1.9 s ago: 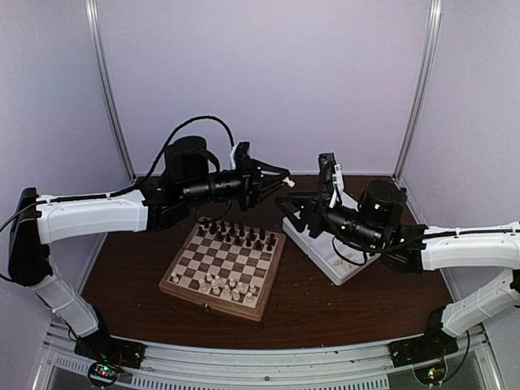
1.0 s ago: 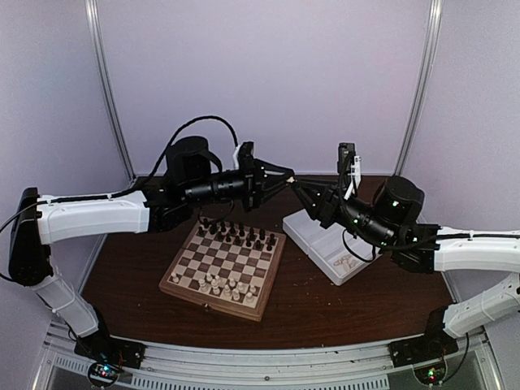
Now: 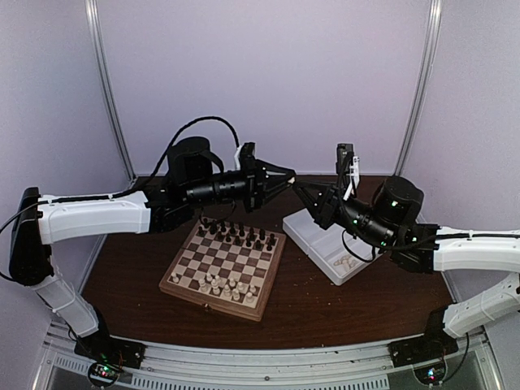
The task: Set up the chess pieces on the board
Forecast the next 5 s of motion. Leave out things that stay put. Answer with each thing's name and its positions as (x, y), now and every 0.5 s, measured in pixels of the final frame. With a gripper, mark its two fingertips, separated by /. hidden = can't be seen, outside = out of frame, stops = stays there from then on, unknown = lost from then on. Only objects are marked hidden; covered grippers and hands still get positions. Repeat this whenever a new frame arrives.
white pawn: (292, 181) (293, 186) (300, 212) (298, 219) (275, 232) (263, 255) hidden hidden hidden (266, 279) (266, 279)
left gripper: (295, 172)/(291, 183) (297, 176)/(292, 194) (255, 190)/(240, 211) (185, 194)/(180, 200) (173, 209)/(169, 214) (171, 212)/(167, 216) (170, 213)/(166, 217) (169, 214)/(165, 218) (169, 215)/(165, 219) (170, 215)/(165, 220) (175, 217)/(169, 222)
right gripper: (292, 186)/(296, 180) (294, 192)/(297, 187) (300, 217)/(303, 212) (296, 221)/(298, 216) (276, 234)/(275, 227) (266, 257)/(261, 252) (266, 266)/(261, 261) (267, 273)/(261, 270) (267, 279)/(261, 277) (267, 276)/(259, 274) (281, 257)/(272, 252)

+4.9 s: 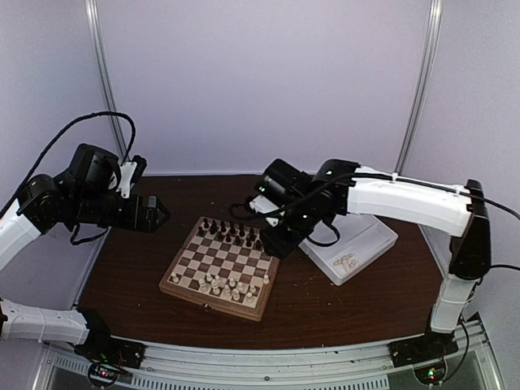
left gripper: (171, 215)/(166, 220) (204, 231)/(195, 236) (249, 257)/(237, 265) (278, 268)/(265, 277) (275, 278)/(266, 282) (272, 279)/(263, 282) (272, 281)/(266, 283) (272, 279)/(267, 281) (270, 272)/(264, 274) (241, 259)/(236, 261) (205, 266)/(199, 267)
right gripper: (275, 258)/(265, 253) (325, 254)/(320, 248) (352, 252)/(348, 244) (362, 250)/(359, 243) stops

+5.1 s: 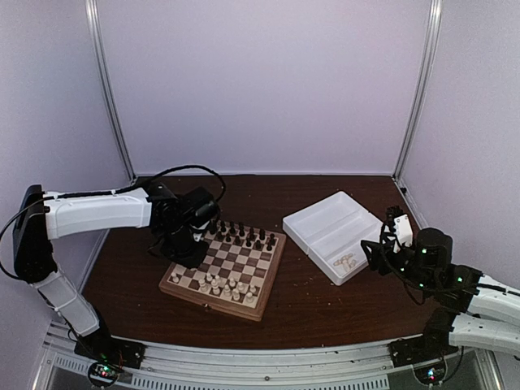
left gripper: (195, 267)/(189, 269) (198, 270)/(192, 271) (201, 273)/(195, 274) (201, 274)/(194, 276) (202, 275)/(194, 276) (203, 275)/(194, 275) (200, 255)/(192, 258) (196, 236)/(187, 242) (186, 230)/(176, 239) (182, 227)/(171, 238) (183, 227)/(171, 238)
right gripper: (363, 248)/(361, 241) (363, 248)/(361, 241) (363, 248)/(361, 241) (363, 248)/(361, 241) (363, 248)/(361, 241) (363, 248)/(361, 241) (359, 241)/(355, 233) (357, 248)/(349, 239) (356, 258)/(349, 254) (354, 262)/(349, 260) (353, 261)/(348, 259)

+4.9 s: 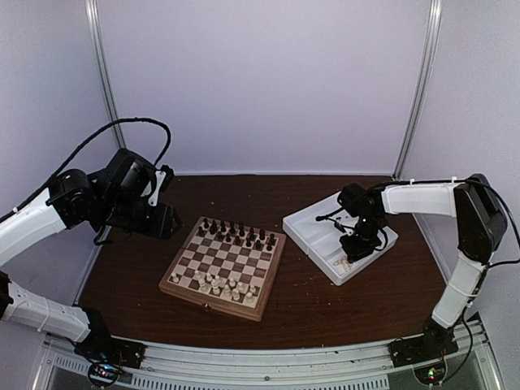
white pawn: (351, 263) (344, 252) (296, 250) (268, 268) (264, 274) (264, 274) (264, 274) (264, 274) (264, 274) hidden hidden
left gripper: (183, 227)/(171, 238) (183, 227)/(172, 238) (185, 228)/(174, 239) (186, 228)/(174, 239) (185, 229)/(173, 240) (185, 229)/(173, 240) (185, 229)/(173, 240) (226, 245)/(215, 253) (264, 260)/(253, 267) (271, 269)/(261, 273) (273, 273)/(264, 276)
right gripper: (353, 262)/(348, 261) (347, 250)/(342, 248) (300, 252)/(295, 247) (270, 269)/(265, 266) (267, 275)/(260, 273) (267, 277)/(261, 275) (268, 274)/(258, 273) (312, 264)/(303, 258) (353, 256)/(345, 245) (364, 254)/(359, 245) (369, 251)/(365, 243)

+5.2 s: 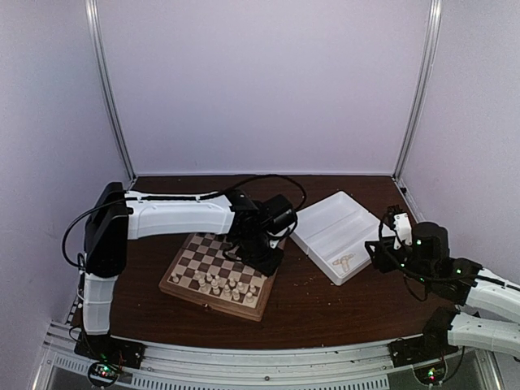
white pawn: hidden hidden hidden (204, 250) (188, 263) (188, 269) stops
left gripper: (272, 274)/(264, 276) (269, 277)/(263, 279) (267, 271)/(262, 272) (215, 252)/(210, 253) (191, 262)/(185, 263) (192, 267)/(185, 269) (193, 270)/(186, 271) (193, 272)/(187, 273) (194, 273)/(186, 273) (195, 272)/(185, 272) (193, 261)/(185, 262)

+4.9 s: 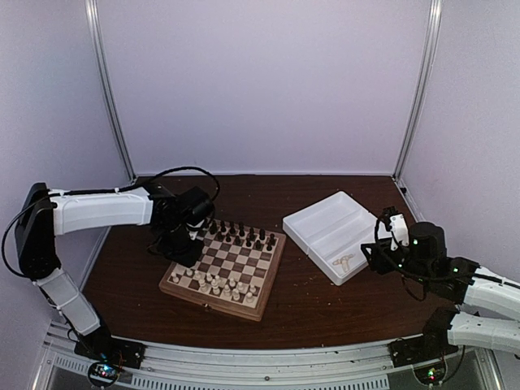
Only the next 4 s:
left gripper: (193, 266)/(184, 266) (197, 242)/(188, 246) (202, 227)/(196, 233) (197, 234)/(192, 240) (191, 243)/(187, 248) (192, 233)/(188, 238) (195, 218)/(191, 224) (206, 215)/(201, 222) (218, 227)/(212, 234)

